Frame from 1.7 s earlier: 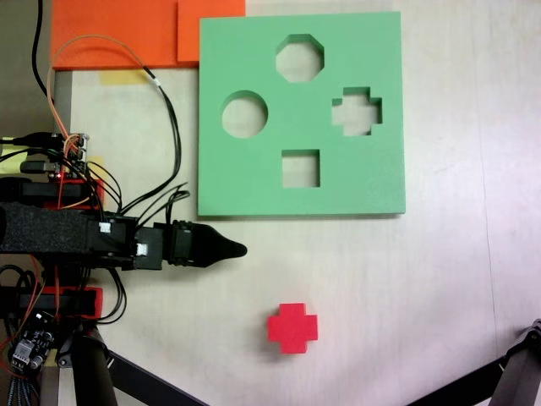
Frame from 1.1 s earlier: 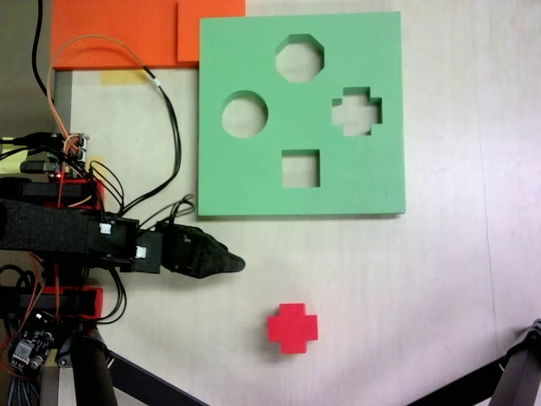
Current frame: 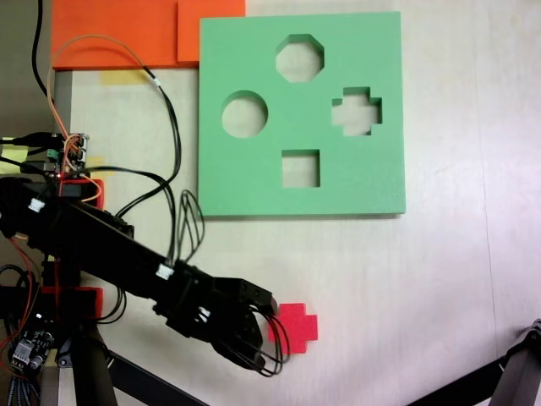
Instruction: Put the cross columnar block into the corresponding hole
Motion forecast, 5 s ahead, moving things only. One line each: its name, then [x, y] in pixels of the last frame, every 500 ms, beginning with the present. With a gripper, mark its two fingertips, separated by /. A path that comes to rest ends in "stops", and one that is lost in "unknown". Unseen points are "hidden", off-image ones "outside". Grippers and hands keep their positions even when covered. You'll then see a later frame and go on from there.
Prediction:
red cross-shaped block: [292, 328] [292, 328] [292, 328] [294, 328] [301, 290] [320, 198] [338, 105] [342, 106] [347, 103] [353, 104] [354, 104]
black robot gripper: [274, 311]/[262, 364] [283, 310]/[275, 363] [292, 308]/[287, 362] [294, 309]/[291, 353] [300, 272]/[298, 311] [314, 180]/[311, 221] [328, 87]/[324, 132] [333, 88]/[329, 132] [338, 86]/[333, 129] [343, 87]/[340, 129] [346, 87]/[341, 129]

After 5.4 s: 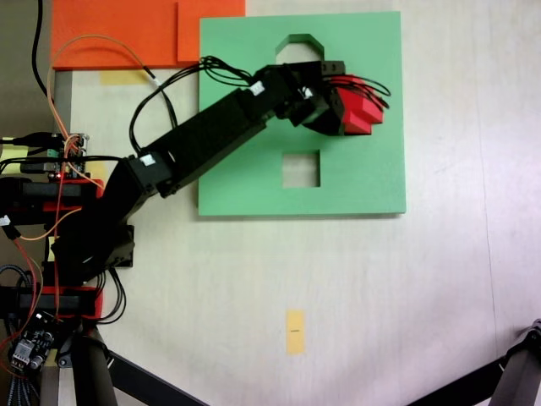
red cross-shaped block: [356, 105] [355, 104] [355, 104] [353, 103] [342, 104] [332, 105] [325, 106] [337, 106] [346, 106] [354, 105] [360, 104]
black robot gripper: [348, 88]/[343, 129] [348, 86]/[343, 129] [347, 85]/[342, 128] [344, 85]/[340, 128] [334, 85]/[331, 128] [323, 85]/[322, 129] [316, 85]/[317, 129] [332, 85]/[338, 128] [345, 84]/[354, 127] [353, 82]/[366, 125] [361, 80]/[377, 123]

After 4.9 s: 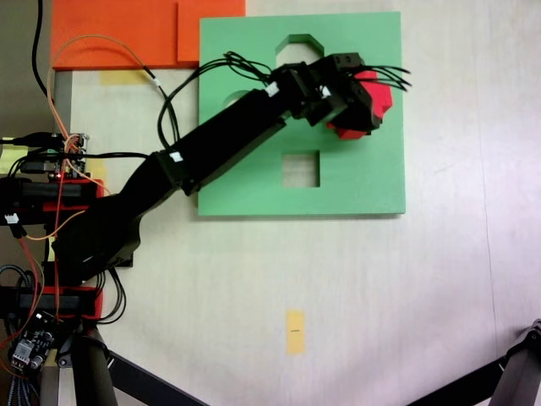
black robot gripper: [361, 81]/[377, 124] [358, 76]/[378, 116] [358, 78]/[376, 120] [359, 80]/[377, 122] [360, 79]/[379, 121] [361, 79]/[380, 121] [356, 86]/[368, 128] [352, 86]/[368, 130] [353, 87]/[367, 132] [351, 87]/[350, 131] [341, 88]/[335, 141]

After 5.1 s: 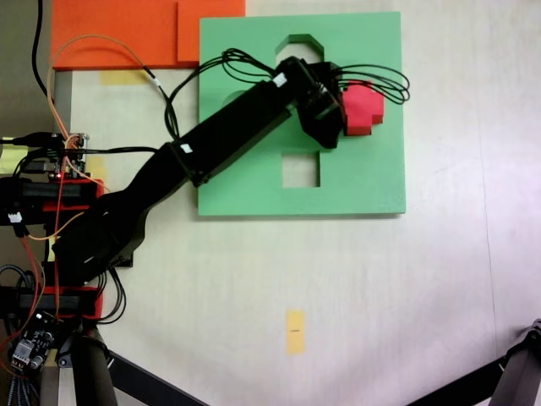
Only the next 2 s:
black robot gripper: [339, 88]/[332, 144] [350, 154]/[361, 219] [314, 215]/[327, 257] [271, 262]/[279, 275] [244, 257]/[246, 258]

